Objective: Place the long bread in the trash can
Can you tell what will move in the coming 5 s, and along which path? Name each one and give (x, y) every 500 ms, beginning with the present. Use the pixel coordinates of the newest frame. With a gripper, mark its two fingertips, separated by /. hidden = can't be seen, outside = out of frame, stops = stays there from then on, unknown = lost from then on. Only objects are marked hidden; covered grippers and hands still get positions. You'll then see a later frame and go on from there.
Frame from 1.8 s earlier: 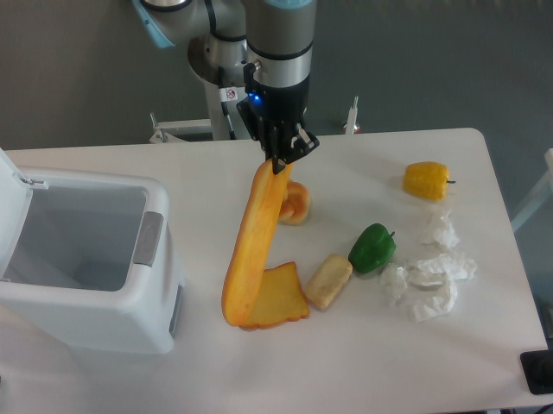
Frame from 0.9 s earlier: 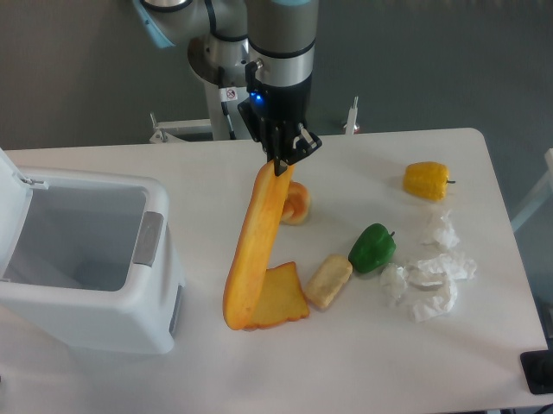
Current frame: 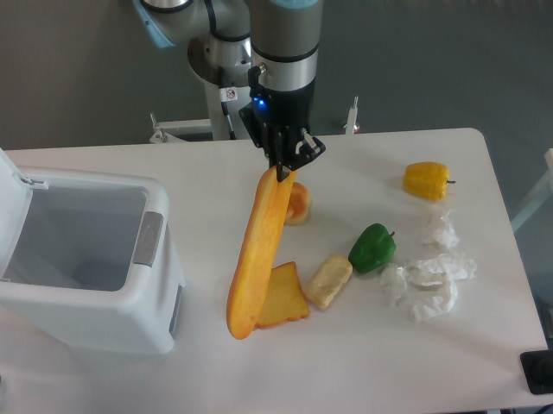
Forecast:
long bread: (259, 253) (261, 245) (246, 222) (213, 200) (174, 183) (135, 168) (104, 167) (85, 171) (85, 178) (83, 177) (72, 174)
gripper: (279, 175)/(279, 175) (283, 176)/(283, 176) (265, 136)/(265, 136) (233, 118)/(233, 118) (204, 93)/(204, 93) (170, 86)/(170, 86) (144, 83)/(144, 83) (120, 94)/(120, 94) (123, 98)/(123, 98) (115, 94)/(115, 94) (105, 93)/(104, 93)

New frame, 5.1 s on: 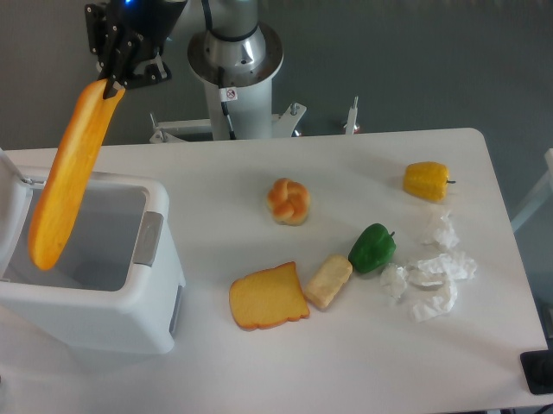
long bread: (71, 173) (72, 180) (69, 189) (72, 184) (80, 170) (78, 176) (74, 189) (71, 199) stops
gripper: (104, 93)/(104, 93) (102, 100)/(102, 100) (94, 108)/(94, 108) (95, 101)/(95, 101) (94, 83)/(94, 83) (93, 89)/(93, 89) (89, 101)/(89, 101) (90, 117)/(90, 117) (89, 110)/(89, 110) (84, 107)/(84, 107) (87, 114)/(84, 112)

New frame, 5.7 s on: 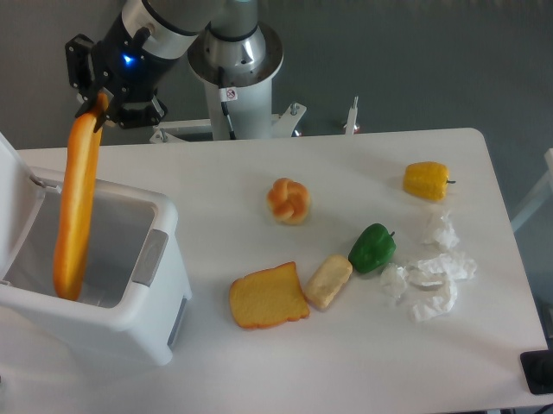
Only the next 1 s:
long bread: (77, 203) (78, 261) (79, 307)
gripper: (97, 127)/(80, 114) (110, 144)/(74, 117) (119, 148)/(68, 110)

